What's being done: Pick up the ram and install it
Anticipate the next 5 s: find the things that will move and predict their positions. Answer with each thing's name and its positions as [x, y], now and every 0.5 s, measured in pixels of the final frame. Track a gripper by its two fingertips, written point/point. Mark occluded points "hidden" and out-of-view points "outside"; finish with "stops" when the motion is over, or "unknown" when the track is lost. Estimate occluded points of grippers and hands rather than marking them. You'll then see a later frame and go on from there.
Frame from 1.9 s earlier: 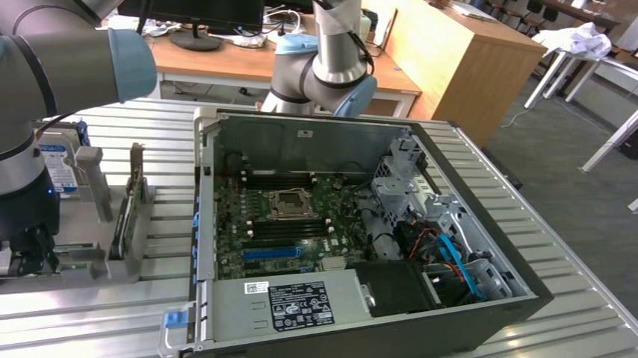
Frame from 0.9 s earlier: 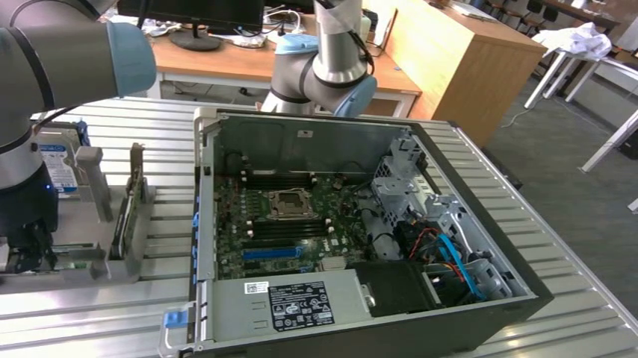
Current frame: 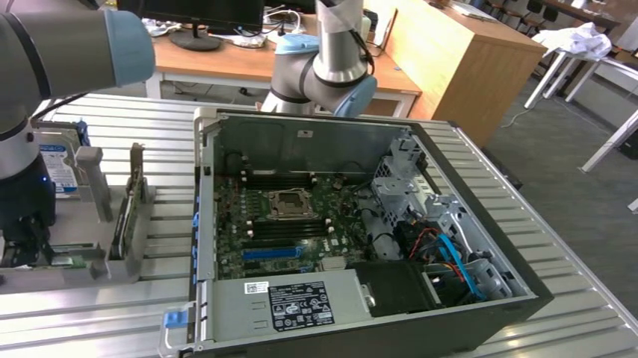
green RAM stick: [31, 264] [29, 259] [27, 253] [26, 248] [24, 242] [23, 236] [22, 231] [19, 222] [17, 215] [16, 208] [13, 199]
gripper: [44, 261]/[43, 262] [41, 258]/[41, 259] [39, 253]/[38, 254] [36, 247]/[35, 249] [33, 242]/[32, 243] [29, 235]/[29, 237] [26, 228]/[25, 230] [22, 221]/[21, 222] [18, 213]/[17, 215] [13, 205]/[12, 206] [8, 196]/[8, 198]

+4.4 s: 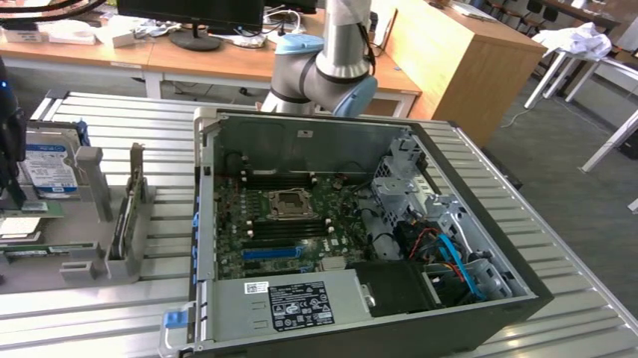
green RAM stick: [16, 210] [14, 200] [12, 192] [10, 185] [9, 179] [8, 174] [7, 172] [7, 169] stops
gripper: [14, 207]/[13, 208] [9, 198]/[9, 199] [5, 190]/[4, 191] outside outside outside outside outside stops

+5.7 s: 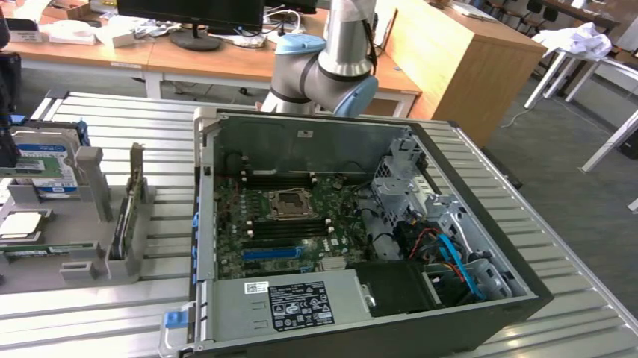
green RAM stick: [12, 167] [15, 167] [19, 167] [22, 167] [25, 167] [28, 167] [31, 167] [33, 167] [42, 167] [52, 168] [63, 168]
gripper: [7, 162]/[6, 164] [16, 163]/[15, 164] [28, 163]/[27, 164] [39, 163]/[38, 165] [47, 164]/[46, 165] [50, 164]/[49, 165] [50, 164]/[50, 165] [56, 164]/[55, 165] [64, 164]/[63, 165] [75, 164]/[74, 166] [87, 165]/[86, 166]

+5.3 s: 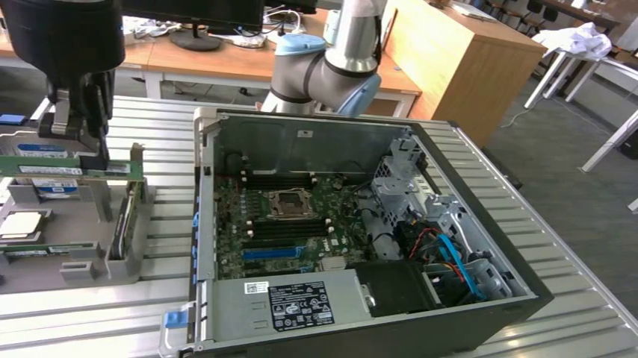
green RAM stick: [69, 168] [85, 169] [101, 169] [117, 170] [133, 170] [148, 171] [164, 171] [180, 172] [193, 173] [206, 173] [217, 174]
gripper: [94, 165]/[94, 166] [107, 166]/[107, 167] [122, 166]/[122, 168] [138, 167]/[138, 168] [155, 168]/[155, 169] [172, 169]/[172, 170] [188, 170]/[188, 171] [204, 170]/[204, 171] [219, 171]/[219, 172] [233, 171]/[233, 172] [237, 171]/[237, 172]

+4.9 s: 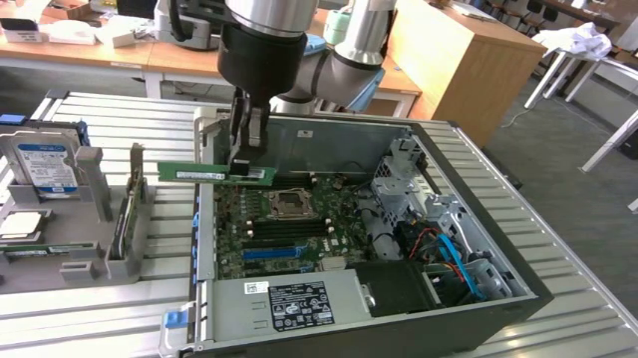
green RAM stick: [216, 174] [222, 174] [227, 174] [233, 175] [238, 175] [247, 175] [258, 176] [269, 177] [280, 177] [290, 178] [297, 179]
gripper: [237, 171]/[237, 172] [238, 171]/[238, 172] [241, 171]/[241, 172] [248, 171]/[248, 173] [257, 172]/[258, 173] [269, 172]/[269, 173] [280, 172]/[280, 173] [290, 173]/[290, 174] [299, 173]/[299, 174] [308, 174]/[309, 174] [318, 174]/[318, 175]

